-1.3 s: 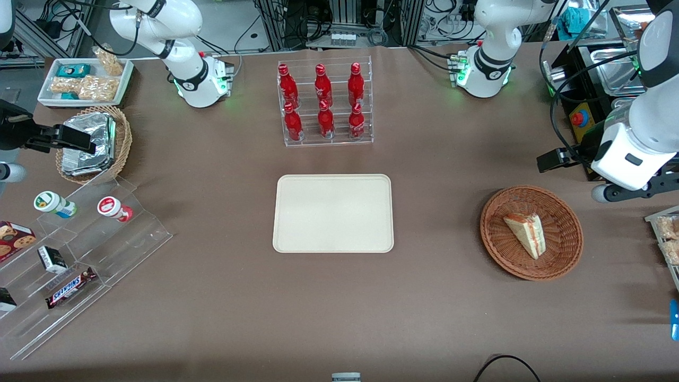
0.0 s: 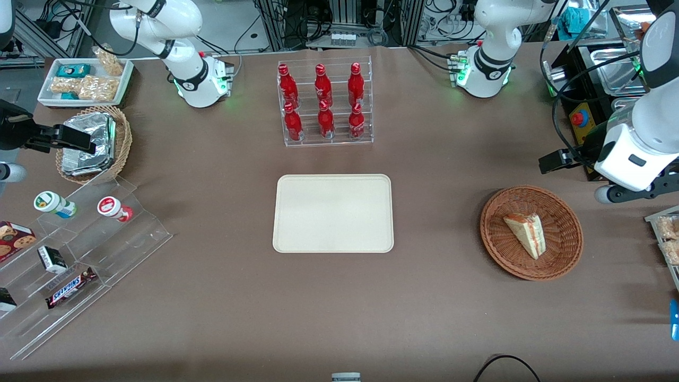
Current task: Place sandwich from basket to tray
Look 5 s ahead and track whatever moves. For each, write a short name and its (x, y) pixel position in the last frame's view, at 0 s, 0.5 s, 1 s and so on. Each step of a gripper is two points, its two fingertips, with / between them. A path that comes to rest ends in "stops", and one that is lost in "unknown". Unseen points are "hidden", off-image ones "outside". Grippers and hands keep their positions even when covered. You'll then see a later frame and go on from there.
gripper: (544, 169)/(586, 160) (542, 170)/(584, 161) (541, 170)/(583, 161) (540, 170)/(581, 161) (539, 170)/(580, 161) (539, 170)/(580, 162) (540, 181)/(581, 172) (535, 193)/(574, 184) (547, 209)/(580, 197) (520, 230)/(547, 218) (517, 232)/(543, 221)

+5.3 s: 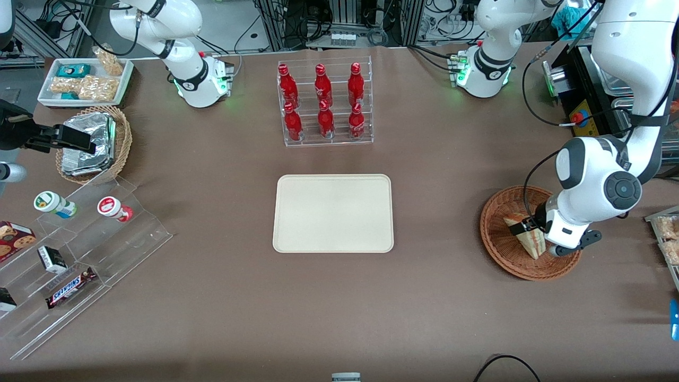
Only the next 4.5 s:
triangular sandwich: (527, 233) (527, 233) (527, 234) (496, 226) (426, 211) (356, 201) (339, 197) stops
gripper: (514, 230)/(539, 219) (515, 226)/(539, 215) (524, 225)/(534, 220) (504, 215)/(510, 214) (413, 190)/(418, 189) (353, 186)/(358, 186) (333, 182)/(341, 182) (323, 191)/(352, 190) (399, 200)/(434, 192) (531, 161)/(575, 155)

